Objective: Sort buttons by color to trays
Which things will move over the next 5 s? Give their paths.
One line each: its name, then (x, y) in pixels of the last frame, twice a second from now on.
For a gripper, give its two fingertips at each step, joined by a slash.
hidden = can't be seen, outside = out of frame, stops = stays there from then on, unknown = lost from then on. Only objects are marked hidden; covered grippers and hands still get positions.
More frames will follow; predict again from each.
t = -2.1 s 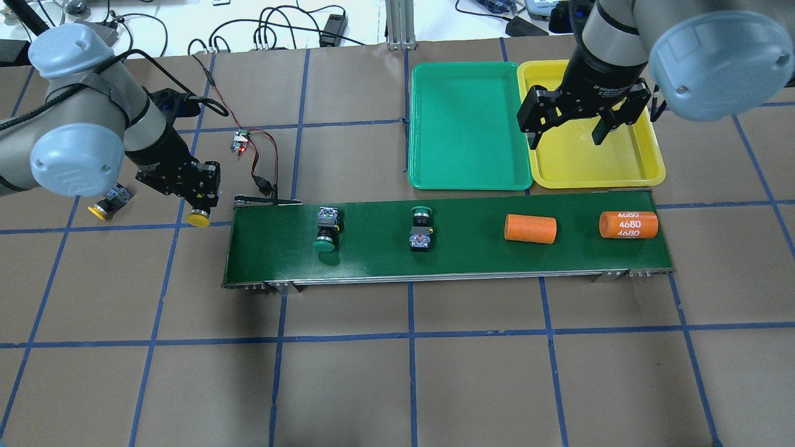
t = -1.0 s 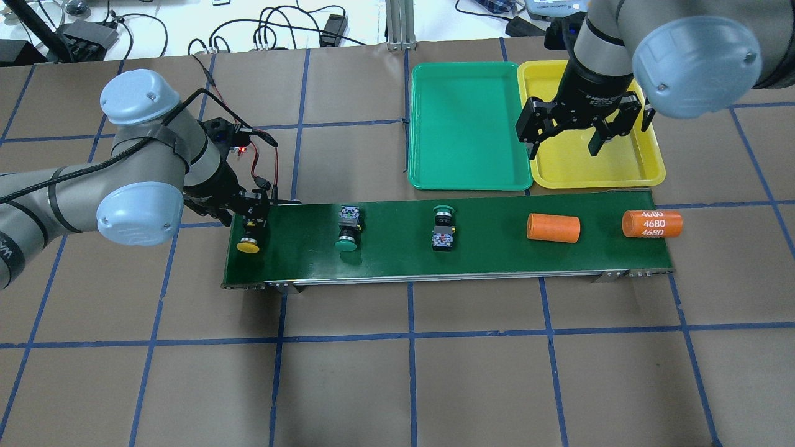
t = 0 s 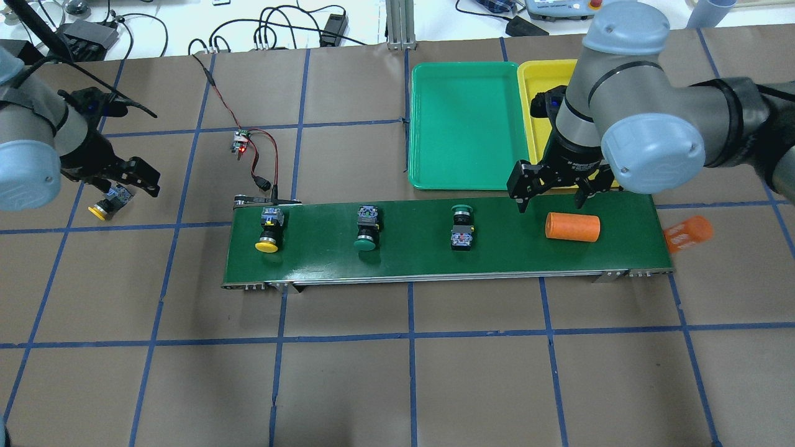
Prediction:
yellow push button: (270, 230) (279, 230) (288, 230) (297, 230) (306, 229) (315, 228) (323, 228) (332, 228) (342, 227) (351, 227) (360, 227)
yellow push button: (111, 202) (111, 202) (111, 202) (111, 202) (144, 193) (189, 205) (220, 229) (236, 239) (247, 238) (256, 236) (265, 236)
green push button: (462, 227) (471, 227) (481, 227) (491, 226) (500, 226) (509, 226) (518, 225) (527, 225) (533, 225) (531, 207) (515, 160)
green push button: (366, 228) (376, 227) (385, 227) (394, 227) (403, 226) (412, 226) (422, 226) (430, 225) (439, 225) (449, 224) (458, 223)
plain orange cylinder: (573, 227) (583, 226) (591, 226) (600, 226) (609, 225) (618, 225) hidden hidden hidden hidden (676, 237)
orange cylinder marked 4680: (687, 233) (711, 246) (714, 247) stops
robot's left gripper: (112, 188)/(156, 192) (98, 179)/(135, 190) (106, 182)/(136, 197) (117, 193)/(129, 199) (140, 179)/(154, 182) (193, 191)/(208, 192) (221, 223)/(237, 224) (237, 227)/(252, 229) (225, 215)/(262, 221) (202, 200)/(251, 208) (198, 225)/(258, 229)
robot's right gripper: (523, 207)/(574, 204) (518, 221)/(567, 217) (517, 222)/(565, 218) (517, 223)/(565, 219) (515, 224)/(564, 219) (515, 227)/(563, 223) (514, 231)/(562, 227) (513, 237)/(560, 233) (513, 240)/(557, 236) (525, 238)/(546, 235) (496, 160)/(515, 158)

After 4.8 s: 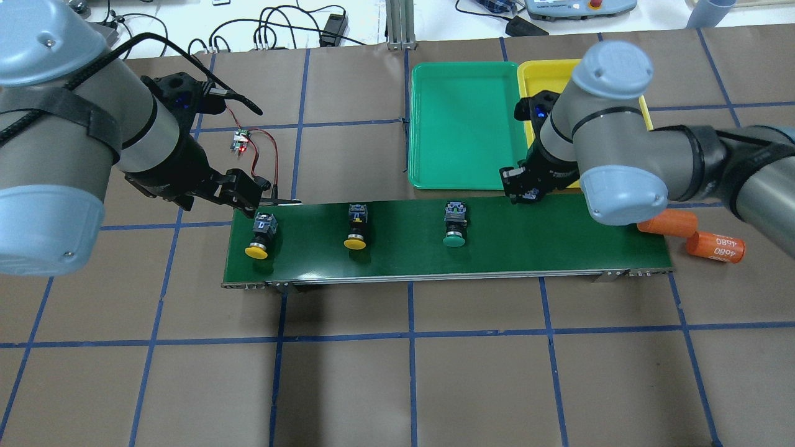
yellow push button: (356, 227) (365, 227) (374, 226) (384, 226) (393, 226) (403, 225) (412, 225) (422, 225) (432, 224) (442, 223) (452, 223)
yellow push button: (262, 236) (271, 236) (280, 236) (290, 236) (299, 235) (308, 235) (318, 235) (327, 235) (337, 234) (346, 233) (356, 233)
green push button: (527, 184) (496, 122) (479, 142) stops
green push button: (455, 223) (465, 223) (473, 223) (483, 223) (493, 223) (503, 223) (513, 222) (522, 222) (530, 222) (536, 214) (530, 177)
plain orange cylinder: (667, 222) (690, 262) (696, 269) stops
robot's left gripper: (195, 207)/(251, 214) (196, 240)/(258, 243) (173, 201)/(236, 201) (176, 193)/(238, 192) (181, 194)/(243, 194) (180, 200)/(242, 199) (181, 202)/(243, 202) (179, 202)/(241, 202) (178, 204)/(241, 203) (178, 210)/(241, 209) (181, 215)/(243, 214)
robot's right gripper: (514, 199)/(535, 197) (481, 130)/(499, 128) (472, 123)/(507, 120) (488, 131)/(531, 128) (530, 186)/(579, 178) (527, 216)/(577, 211) (519, 216)/(569, 212) (517, 216)/(564, 213) (514, 223)/(558, 220) (525, 226)/(546, 224) (522, 179)/(541, 177)

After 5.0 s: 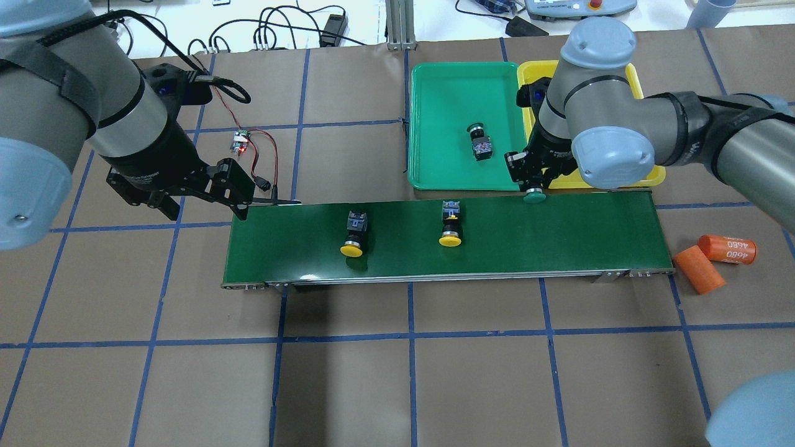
yellow push button: (451, 223) (460, 223) (469, 223) (479, 222) (489, 222) (499, 221) (509, 221) (519, 221) (529, 221) (537, 221) (546, 218)
yellow push button: (355, 233) (364, 233) (374, 233) (383, 233) (393, 232) (403, 232) (412, 232) (421, 231) (431, 231) (441, 231) (449, 231)
green push button: (532, 183) (517, 130) (500, 139) (496, 144) stops
robot's right gripper: (523, 186)/(543, 184) (509, 129)/(528, 126) (504, 124)/(539, 119) (512, 130)/(558, 124) (522, 171)/(571, 166) (518, 206)/(565, 201) (516, 210)/(563, 205) (515, 212)/(562, 207) (514, 213)/(561, 208) (513, 217)/(559, 212) (522, 221)/(548, 218)

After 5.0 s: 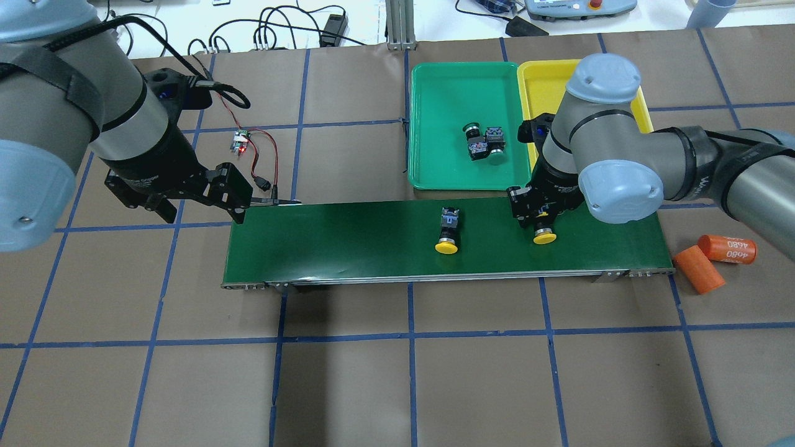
yellow push button: (543, 222) (570, 181) (597, 139) (609, 120) (595, 135) (595, 135) hidden hidden hidden hidden hidden
yellow push button: (448, 231) (457, 230) (465, 230) (474, 230) (483, 229) (492, 228) (501, 228) (509, 228) (517, 227) (526, 227) (536, 227)
robot's right gripper: (520, 221)/(550, 217) (534, 201)/(550, 199) (587, 132)/(603, 131) (602, 116)/(618, 114) (591, 114)/(633, 109) (562, 117)/(608, 112) (536, 178)/(586, 174) (533, 211)/(581, 206) (523, 212)/(571, 206) (515, 212)/(562, 206) (518, 219)/(554, 214)

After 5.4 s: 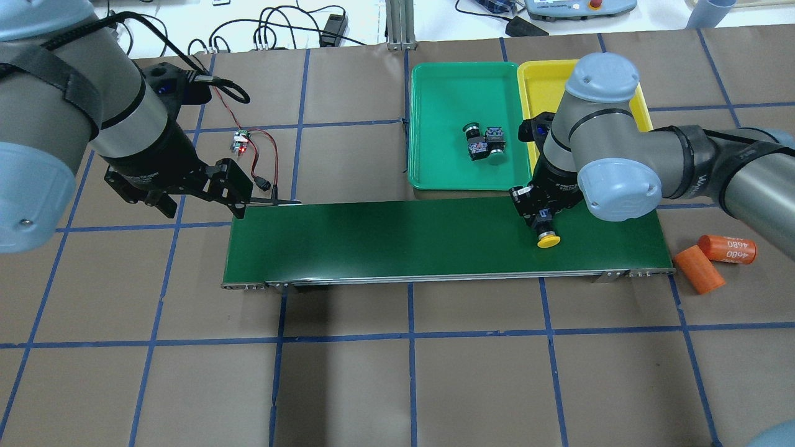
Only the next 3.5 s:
yellow push button: (544, 226) (548, 168) (559, 121) (549, 130) stops
robot's right gripper: (529, 218)/(545, 216) (536, 159)/(551, 157) (547, 117)/(562, 115) (539, 117)/(577, 113) (529, 118)/(574, 113) (507, 115)/(561, 110) (528, 102)/(585, 100) (542, 83)/(599, 83)

